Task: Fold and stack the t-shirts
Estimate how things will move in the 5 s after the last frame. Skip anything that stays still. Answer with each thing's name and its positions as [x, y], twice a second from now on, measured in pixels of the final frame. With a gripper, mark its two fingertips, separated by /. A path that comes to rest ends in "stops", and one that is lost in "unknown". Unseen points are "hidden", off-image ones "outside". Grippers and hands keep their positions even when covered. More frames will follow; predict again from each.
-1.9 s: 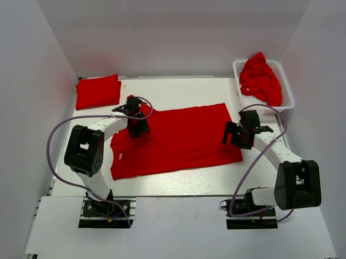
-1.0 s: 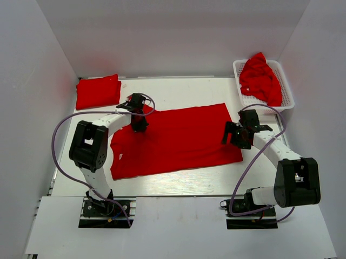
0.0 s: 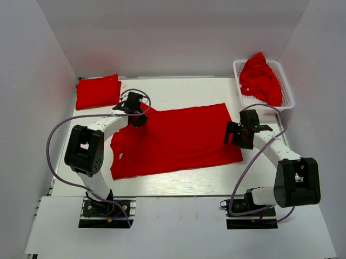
robot's left gripper: [145, 123]/[145, 123] [140, 119]/[152, 113] [126, 103]/[141, 97] [123, 104]/[135, 100] [123, 99]/[131, 96] [127, 97]/[131, 96] [130, 98]/[130, 98] [131, 101]/[131, 101] stops
robot's right gripper: [225, 143]/[241, 146] [225, 143]/[241, 147] [225, 124]/[242, 127] [224, 119]/[240, 122] [223, 122]/[239, 125] [223, 123]/[238, 126] [222, 111]/[237, 115] [213, 89]/[227, 92] [216, 99]/[230, 102] [219, 104]/[228, 106] [224, 105]/[224, 105]

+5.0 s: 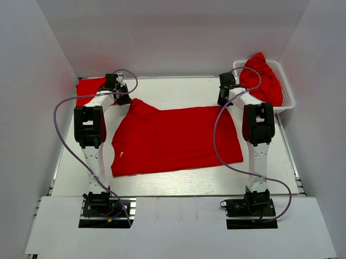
red t-shirt: [175, 139] [176, 138] [176, 141] [177, 144] [177, 147] stops
robot's left gripper: [131, 102]/[131, 102] [130, 99]/[130, 99] [129, 107]/[129, 107] [126, 129]/[126, 129] [123, 141]/[123, 141] [124, 158]/[124, 158] [128, 164]/[128, 164] [124, 174]/[132, 167] [115, 155]/[129, 145] [119, 144]/[133, 134] [135, 143]/[146, 134]
robot's right gripper: [224, 105]/[224, 105] [227, 100]/[227, 100] [231, 104]/[231, 104] [233, 110]/[233, 110] [234, 117]/[234, 117] [233, 124]/[233, 124] [233, 125]/[233, 125] [233, 130]/[233, 130] [232, 131]/[248, 136] [214, 124]/[229, 127] [214, 136]/[230, 140]

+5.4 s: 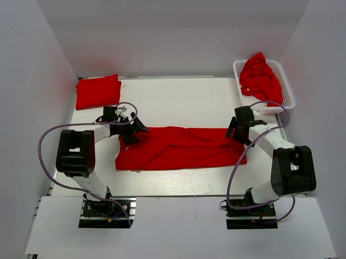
red t-shirt: [180, 148] [175, 134] [172, 125] [172, 124] [172, 121] stops
robot's left gripper: [138, 140]/[148, 131] [140, 111]/[151, 104] [136, 99]/[149, 96] [140, 110]/[153, 107] [161, 87]/[171, 84] [169, 86]/[178, 83] [161, 77]/[173, 74] [137, 135]/[152, 130] [127, 148]/[142, 143] [126, 150]/[142, 145] [127, 152]/[143, 147]
robot's right gripper: [231, 138]/[247, 144] [222, 131]/[238, 132] [205, 137]/[218, 134] [199, 143]/[212, 140] [171, 161]/[178, 151] [169, 166]/[175, 155] [177, 160]/[186, 147] [178, 164]/[185, 151] [174, 164]/[178, 156] [175, 158]/[175, 158] [181, 160]/[181, 160]

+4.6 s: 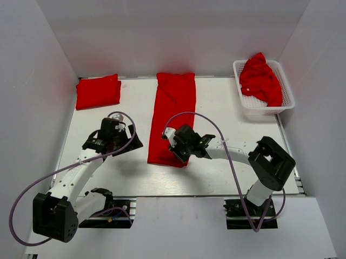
red t-shirt: [173, 120] [173, 121] [173, 122] [173, 122] [173, 122] [174, 122] [174, 118] [174, 113] [174, 108] stops
robot's left gripper: [126, 150]/[142, 145] [128, 152]/[143, 147] [129, 153]/[144, 148] [138, 155]/[153, 153] [144, 161]/[156, 161] [151, 165]/[152, 165] [152, 159]/[152, 159] [155, 135]/[155, 135] [157, 115]/[157, 115] [157, 108]/[157, 108] [156, 105]/[160, 104]
robot's right gripper: [176, 158]/[176, 158] [183, 162]/[183, 162] [181, 173]/[191, 160] [181, 163]/[196, 158] [186, 163]/[197, 162] [190, 168]/[192, 168] [192, 165]/[192, 165] [190, 136]/[190, 136] [192, 116]/[192, 116] [191, 111]/[191, 111] [187, 108]/[194, 109]

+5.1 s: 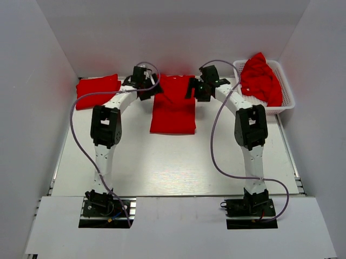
red t-shirt: [174, 105] [174, 105] [174, 105] [174, 105] [174, 105] [174, 105] [175, 113] [176, 121] [176, 118] [174, 114] [174, 110]
robot's left gripper: [150, 97]/[162, 92] [139, 101]/[153, 97] [144, 120]/[158, 118] [146, 131]/[158, 129] [150, 130]/[159, 130] [154, 131]/[156, 131] [154, 147]/[154, 147] [154, 136]/[154, 136] [152, 114]/[152, 114] [152, 103]/[152, 103] [155, 93]/[155, 93]
robot's right gripper: [185, 98]/[198, 101] [191, 103]/[205, 105] [188, 125]/[200, 127] [189, 133]/[196, 134] [185, 129]/[194, 132] [192, 132]/[192, 132] [198, 145]/[198, 145] [201, 141]/[201, 141] [198, 118]/[198, 118] [196, 110]/[196, 110] [196, 101]/[196, 101]

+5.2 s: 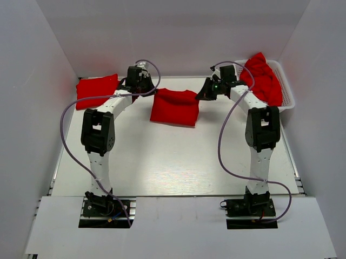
red t-shirt: [175, 108] [177, 100] [176, 98] [176, 98] [176, 98] [176, 99] [166, 99] [142, 90] [121, 81] [110, 76] [105, 74]
robot's left gripper: [157, 91]/[157, 91] [158, 85]/[158, 85] [150, 86]/[162, 83] [151, 87]/[164, 88] [155, 95]/[165, 97] [164, 98]/[164, 98] [155, 91]/[155, 91] [128, 79]/[128, 79] [116, 70]/[116, 70] [104, 61]/[104, 61] [91, 63]/[91, 63]
robot's right gripper: [196, 98]/[196, 98] [196, 89]/[196, 89] [196, 78]/[205, 81] [196, 88]/[208, 88] [207, 96]/[222, 95] [226, 107]/[244, 109] [231, 112]/[249, 115] [232, 112]/[249, 115] [229, 113]/[246, 116] [225, 110]/[242, 112] [223, 107]/[239, 109]

